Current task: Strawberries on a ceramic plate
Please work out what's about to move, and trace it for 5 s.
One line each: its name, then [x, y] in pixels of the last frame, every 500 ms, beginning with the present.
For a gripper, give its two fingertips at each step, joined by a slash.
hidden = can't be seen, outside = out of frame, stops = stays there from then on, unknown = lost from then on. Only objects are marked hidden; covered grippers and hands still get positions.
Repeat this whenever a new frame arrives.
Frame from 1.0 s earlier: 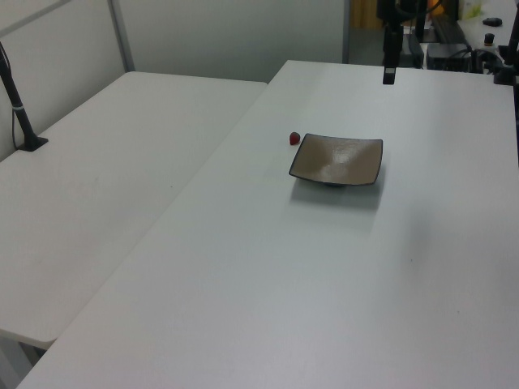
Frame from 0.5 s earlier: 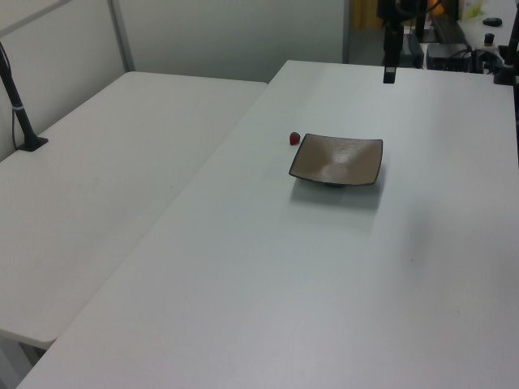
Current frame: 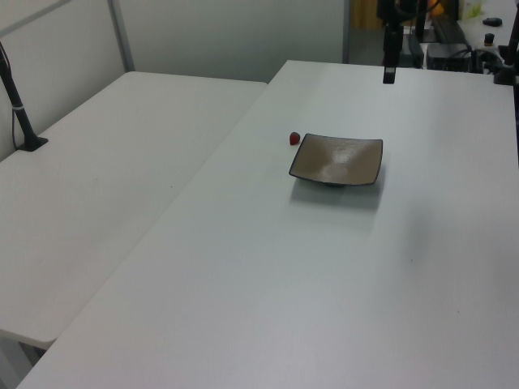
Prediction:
red strawberry: [294, 139] [294, 139] [294, 139] [294, 139] [294, 139] [294, 139] [294, 139] [294, 139] [294, 138] [293, 129] [296, 108]
gripper: [390, 67]/[389, 83] [384, 69]/[381, 85] [372, 65]/[364, 78] [352, 68]/[340, 81] [338, 86]/[324, 98] [321, 102]/[307, 115] [307, 117]/[294, 130] [300, 128]/[287, 142] [298, 133]/[288, 144] [294, 136]/[289, 141] [293, 106]/[287, 111]

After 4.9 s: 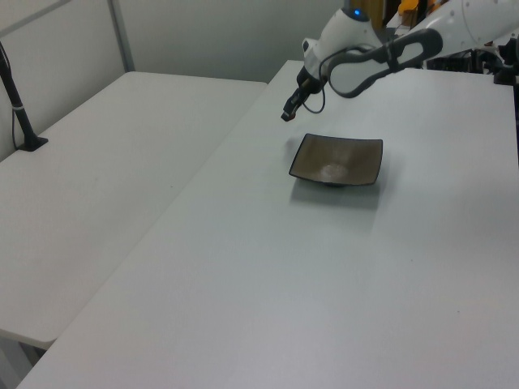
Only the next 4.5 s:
red strawberry: [290, 114] [308, 92] [328, 84] [348, 102] [349, 126] [343, 150] [338, 159] [334, 163] stops
gripper: [290, 116]/[285, 121] [304, 86]/[299, 91] [328, 81]/[325, 86] [347, 103]/[346, 109] [348, 129]/[347, 135] [341, 148]/[340, 156] [335, 156]/[334, 164] [333, 147]/[331, 166] [345, 109]/[341, 126] [376, 66]/[371, 81]

